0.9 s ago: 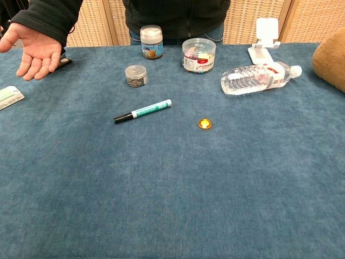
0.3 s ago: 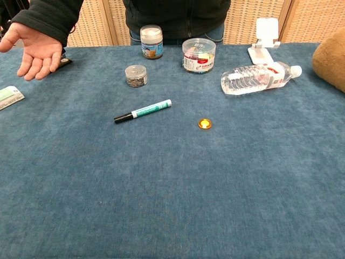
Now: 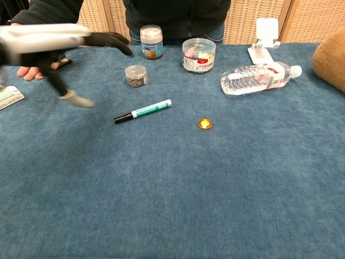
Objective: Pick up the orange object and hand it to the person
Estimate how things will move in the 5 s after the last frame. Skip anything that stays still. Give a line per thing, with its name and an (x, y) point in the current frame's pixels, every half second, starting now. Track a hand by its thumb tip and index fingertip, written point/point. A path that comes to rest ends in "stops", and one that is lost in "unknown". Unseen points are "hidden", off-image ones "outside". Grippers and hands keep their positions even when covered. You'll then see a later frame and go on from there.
orange round magnet: (205, 124) (205, 124) (205, 124) (205, 124) (205, 124) (204, 123) (174, 81) (100, 20) (31, 17) (24, 36) (34, 50)
five-fingered robot hand: (93, 105)/(132, 54) (160, 114)/(184, 88) (191, 122)/(208, 108) (197, 128)/(211, 117) (198, 131)/(210, 120) (201, 128)/(210, 120) (170, 87)/(179, 76) (95, 27)/(104, 13) (27, 26)/(35, 10) (17, 39)/(27, 21) (16, 40)/(26, 10)
human hand: (2, 50)/(19, 75) (2, 50)/(20, 75) (2, 49)/(20, 74) (2, 48)/(19, 73) (3, 46)/(19, 73) (2, 46)/(19, 73) (1, 47)/(18, 72) (1, 47)/(16, 72) (0, 46)/(13, 71) (0, 46)/(11, 68) (0, 45)/(9, 65)

